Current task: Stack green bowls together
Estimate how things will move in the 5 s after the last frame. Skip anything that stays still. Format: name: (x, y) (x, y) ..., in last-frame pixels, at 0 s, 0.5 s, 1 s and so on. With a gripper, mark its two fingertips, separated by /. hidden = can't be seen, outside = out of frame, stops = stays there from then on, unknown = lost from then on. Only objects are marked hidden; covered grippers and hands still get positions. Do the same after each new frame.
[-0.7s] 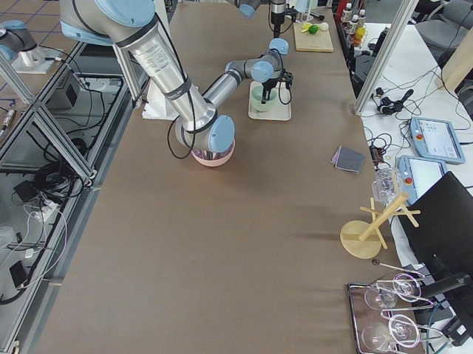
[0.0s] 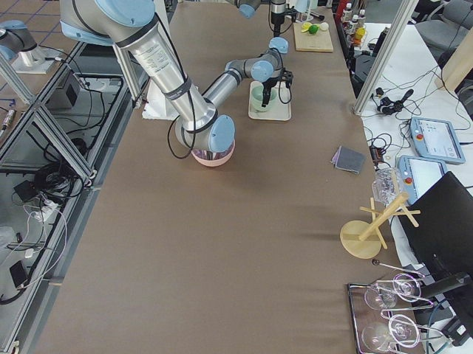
robot's left gripper: (274, 41)/(273, 48) (276, 37)/(275, 44) (281, 26)/(281, 34) (286, 9)/(285, 17) outside/(281, 3) outside/(275, 2) outside/(273, 3) outside stops
robot's right gripper: (263, 95)/(263, 107) (268, 92)/(267, 105) (276, 100)/(276, 114) (288, 133)/(291, 149) (301, 182)/(306, 203) (296, 218)/(299, 243) (280, 234)/(281, 261) (278, 238)/(278, 264) (267, 237)/(265, 264) (267, 232)/(265, 259) (268, 232)/(266, 259)

